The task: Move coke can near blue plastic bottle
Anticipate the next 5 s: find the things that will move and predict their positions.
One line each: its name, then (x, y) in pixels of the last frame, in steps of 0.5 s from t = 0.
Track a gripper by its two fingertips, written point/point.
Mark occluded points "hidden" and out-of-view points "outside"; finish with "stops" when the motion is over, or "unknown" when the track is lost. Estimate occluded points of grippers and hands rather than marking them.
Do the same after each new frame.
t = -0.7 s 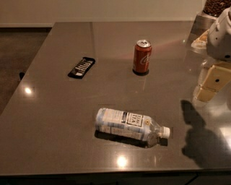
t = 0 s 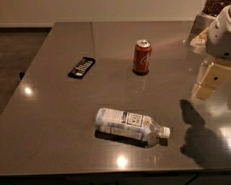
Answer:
red coke can: (142, 57) (142, 57) (142, 57) (142, 57) (142, 57) (142, 57) (142, 57) (141, 58) (141, 58) (141, 61) (139, 68)
robot gripper: (196, 101)/(192, 43) (177, 87)/(180, 37) (158, 74)/(168, 31) (144, 65)/(162, 32) (138, 59)/(160, 33) (134, 59)/(156, 35) (131, 59)/(150, 38) (133, 56)/(143, 43) (134, 56)/(141, 45) (134, 59)/(140, 47) (132, 67)/(138, 54)

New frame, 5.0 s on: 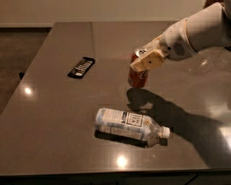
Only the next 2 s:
red coke can: (139, 68) (137, 77) (137, 83) (138, 87) (139, 91)
robot gripper: (132, 67)/(138, 54) (129, 77)/(135, 63) (129, 87)/(137, 66) (131, 96)/(141, 65) (132, 105)/(145, 65)

